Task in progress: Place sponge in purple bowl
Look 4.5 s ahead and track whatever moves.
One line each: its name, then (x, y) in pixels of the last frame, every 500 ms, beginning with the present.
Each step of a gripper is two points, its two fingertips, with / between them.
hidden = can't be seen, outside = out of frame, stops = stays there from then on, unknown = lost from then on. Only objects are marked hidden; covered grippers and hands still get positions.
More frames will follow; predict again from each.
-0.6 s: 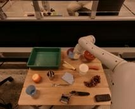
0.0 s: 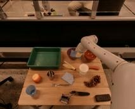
blue sponge: (74, 54) (73, 52) (73, 51) (72, 49) (72, 50) (72, 50) (71, 51) (73, 53) stops
robot's right gripper: (76, 53)/(75, 52) (71, 51)/(71, 50) (71, 49)/(70, 48) (74, 48)/(74, 47) (74, 49)/(73, 47) (74, 53)/(72, 43) (73, 54)/(71, 42) (73, 54)/(71, 42) (74, 52)/(72, 40) (77, 49)/(76, 35)

